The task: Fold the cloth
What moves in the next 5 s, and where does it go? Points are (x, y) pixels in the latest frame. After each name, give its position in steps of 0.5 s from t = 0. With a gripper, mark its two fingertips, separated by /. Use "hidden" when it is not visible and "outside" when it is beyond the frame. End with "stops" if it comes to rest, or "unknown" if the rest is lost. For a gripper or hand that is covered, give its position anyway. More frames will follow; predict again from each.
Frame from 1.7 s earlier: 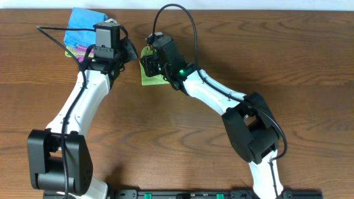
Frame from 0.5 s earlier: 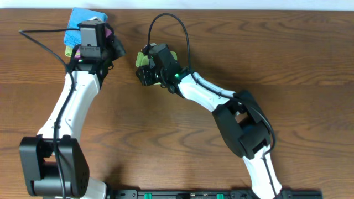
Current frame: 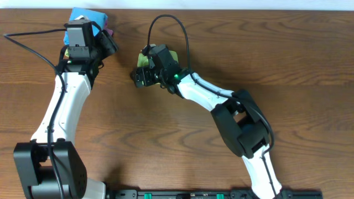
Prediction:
robot's left gripper: (96, 46)/(111, 36) (95, 47)/(115, 35) (94, 47)/(115, 35) (94, 47)/(115, 34) (87, 48)/(108, 34) (87, 48)/(107, 34) (94, 55)/(114, 41) (98, 64)/(117, 49) (113, 81)/(130, 68) (127, 89)/(141, 74) (141, 88)/(153, 74)
robot's right gripper: (130, 75)/(151, 69) (130, 62)/(153, 57) (131, 65)/(154, 61) (131, 75)/(152, 72) (129, 73)/(150, 69) (141, 72)/(163, 65) (182, 67)/(208, 57) (211, 99)/(238, 90) (227, 127)/(255, 122) stops

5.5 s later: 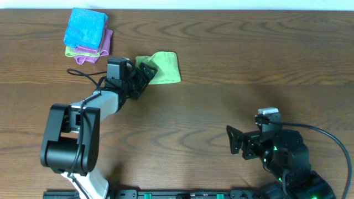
light green cloth: (158, 69) (161, 68) (144, 51) (118, 26) (94, 6) (83, 6) (79, 10) (82, 15) (84, 17) (85, 20) (85, 22)
robot's left gripper: (146, 84)/(156, 70) (155, 76)/(155, 75) (151, 57)/(151, 56) (116, 8)/(116, 8) (84, 1)/(85, 0) (80, 3)/(81, 3) (75, 4)/(76, 3) (82, 12)/(82, 12) (85, 23)/(86, 22) (86, 31)/(87, 30) (84, 39)/(92, 31)

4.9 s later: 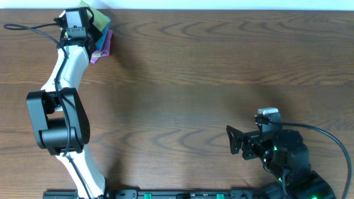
light green cloth: (85, 22) (85, 26) (86, 27) (87, 29) (87, 30) (88, 30) (87, 31) (84, 32) (79, 32) stops
robot's left gripper: (84, 38)/(91, 31) (79, 37)/(92, 25) (78, 39)/(92, 26) (75, 44)/(89, 31) (72, 44)/(87, 30) (64, 42)/(80, 29) (81, 15)/(81, 15) (83, 25)/(83, 25) (72, 28)/(72, 28) (72, 35)/(78, 29) (61, 22)/(78, 9)

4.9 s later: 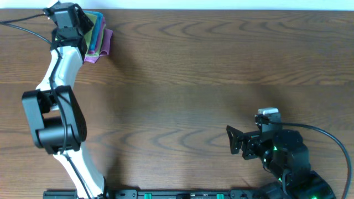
robot's left gripper: (63, 27)/(80, 14) (54, 24)/(77, 8) (37, 36)/(65, 18) (31, 99)/(66, 82) (51, 127)/(83, 114) (71, 142)/(100, 134) (78, 146)/(107, 141) (81, 147)/(110, 144) stops
robot's right gripper: (228, 127)/(256, 122) (228, 127)/(256, 122) (228, 127)/(256, 122) (228, 127)/(256, 122) (227, 127)/(256, 123) (227, 128)/(255, 123) (227, 128)/(255, 123) (227, 128)/(255, 123) (227, 128)/(255, 123) (247, 132)/(277, 133) (249, 136)/(278, 139)

